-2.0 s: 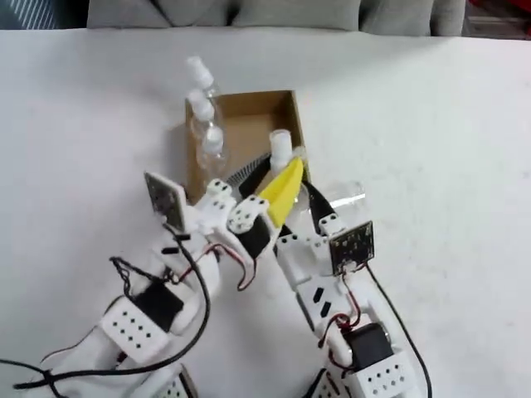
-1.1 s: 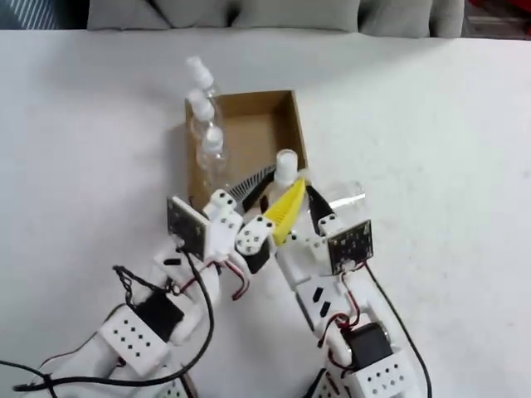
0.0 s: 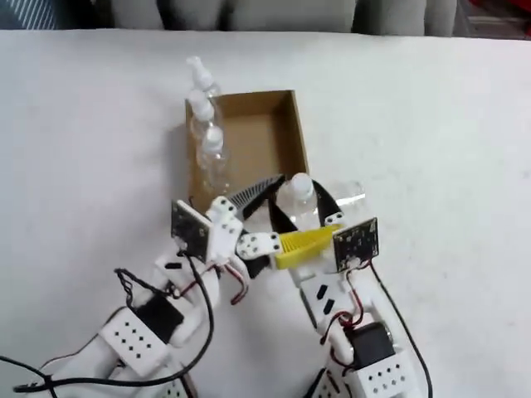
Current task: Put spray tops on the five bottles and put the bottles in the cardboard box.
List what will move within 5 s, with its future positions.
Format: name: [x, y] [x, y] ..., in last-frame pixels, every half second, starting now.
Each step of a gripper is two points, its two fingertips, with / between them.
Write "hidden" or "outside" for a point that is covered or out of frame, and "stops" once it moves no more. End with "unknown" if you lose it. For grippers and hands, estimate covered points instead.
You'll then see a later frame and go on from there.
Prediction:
white spray top: [301, 187] [301, 187] [301, 187] [301, 187] [301, 187] [301, 187] [301, 187] [304, 186] [311, 174] [306, 160] [302, 144]
clear plastic bottle: [300, 210] [300, 210] [300, 210] [300, 210] [300, 210] [300, 210] [300, 210] [301, 205] [303, 185] [299, 171] [296, 157]
left gripper: [284, 176]/[341, 226] [277, 151]/[339, 201] [261, 142]/[329, 197] [212, 151]/[287, 198] [156, 173]/[233, 193] [136, 208]/[205, 204] [140, 230]/[202, 219] [141, 240]/[203, 228] [142, 257]/[195, 247] [148, 259]/[175, 254] [151, 260]/[163, 259]
right gripper: [270, 197]/[313, 180] [272, 193]/[313, 180] [272, 192]/[314, 180] [272, 192]/[314, 180] [272, 192]/[314, 180] [272, 192]/[314, 181] [272, 192]/[314, 182] [274, 188]/[314, 177] [279, 170]/[315, 158] [276, 156]/[313, 144] [274, 141]/[310, 129]

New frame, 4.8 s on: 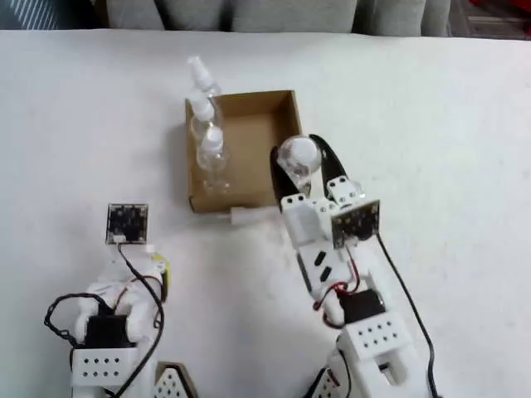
white spray top: [304, 152] [299, 133] [294, 114] [289, 97] [286, 87] [283, 85] [280, 82] [278, 83] [279, 79] [280, 75] [277, 74]
clear plastic bottle: [297, 163] [294, 147] [292, 131] [289, 116] [285, 106] [282, 104] [279, 102] stops
right gripper: [275, 148]/[311, 135] [272, 132]/[308, 121] [270, 116]/[304, 106] [267, 101]/[301, 93] [265, 92]/[298, 84] [263, 89]/[295, 82] [261, 86]/[292, 79] [260, 89]/[290, 81] [260, 85]/[291, 79] stops

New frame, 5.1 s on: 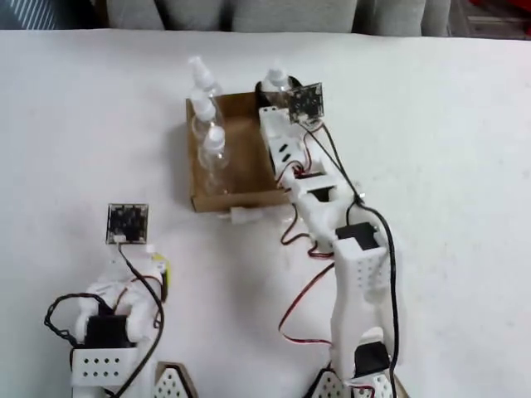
white spray top: [277, 74] [275, 78] [275, 78] [281, 74] [286, 72] [301, 76] [311, 79] [312, 75] [303, 71] [294, 71] [290, 72]
clear plastic bottle: [277, 99] [275, 101] [275, 101] [277, 100] [278, 99] [274, 104] [271, 107] [273, 106] [274, 105] [269, 109] [263, 117]
right gripper: [259, 82]/[290, 76] [258, 85]/[288, 80] [258, 85]/[288, 80] [261, 85]/[302, 79] [263, 84]/[313, 78] [264, 87]/[318, 81] [264, 89]/[319, 84] [263, 91]/[319, 81] [262, 97]/[314, 79] [261, 95]/[298, 79] [261, 89]/[276, 80]

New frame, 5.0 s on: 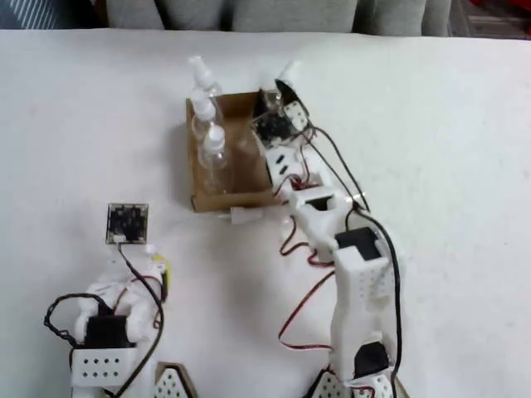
right gripper: [261, 89]/[276, 80] [258, 100]/[276, 94] [255, 111]/[276, 109] [252, 123]/[276, 124] [250, 124]/[276, 126] [247, 125]/[275, 128] [245, 125]/[275, 129] [245, 126]/[277, 130] [243, 128]/[276, 133] [241, 128]/[274, 134] [243, 123]/[275, 130]

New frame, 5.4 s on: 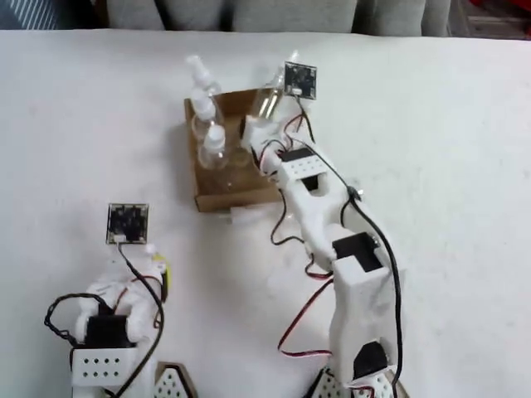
white spray top: [289, 66] [288, 51] [286, 36] [289, 23] [308, 16] [357, 50] [464, 96] [521, 120] [526, 125] [523, 113] [520, 104]
clear plastic bottle: [262, 114] [265, 102] [267, 91] [271, 82] [280, 80] [329, 113] [423, 145] [479, 160] [493, 166] [490, 160] [487, 152]
right gripper: [244, 119]/[276, 127] [246, 109]/[280, 112] [248, 99]/[283, 97] [252, 91]/[288, 84] [262, 88]/[299, 82] [306, 119]/[346, 113] [394, 146]/[439, 152] [449, 158]/[497, 172] [465, 163]/[515, 177] [462, 159]/[508, 170] [461, 151]/[504, 161]

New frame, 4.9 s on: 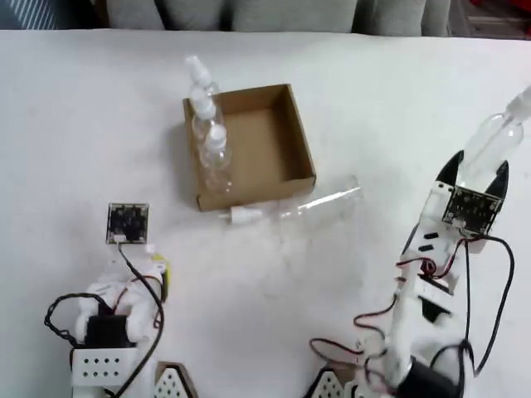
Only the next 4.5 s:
white spray top: [522, 104] [514, 104] [499, 121] [496, 126] [495, 131] [492, 130] [453, 115] [413, 100] [308, 124] [250, 151]
clear plastic bottle: [489, 153] [478, 152] [466, 165] [463, 169] [463, 171] [457, 171] [420, 164] [383, 158] [307, 190] [270, 220]
left gripper: [151, 260]/[163, 259] [151, 260]/[163, 259] [151, 260]/[163, 259] [151, 260]/[163, 259] [150, 258]/[162, 256] [148, 246]/[160, 244] [156, 230]/[167, 229] [164, 214]/[174, 214] [169, 207]/[179, 208] [173, 212]/[181, 217]
right gripper: [463, 151]/[506, 161] [455, 151]/[495, 160] [445, 163]/[482, 172] [444, 165]/[479, 174] [444, 166]/[479, 176] [438, 167]/[475, 177] [399, 164]/[438, 170] [361, 162]/[401, 163] [285, 205]/[326, 186] [246, 232]/[284, 201]

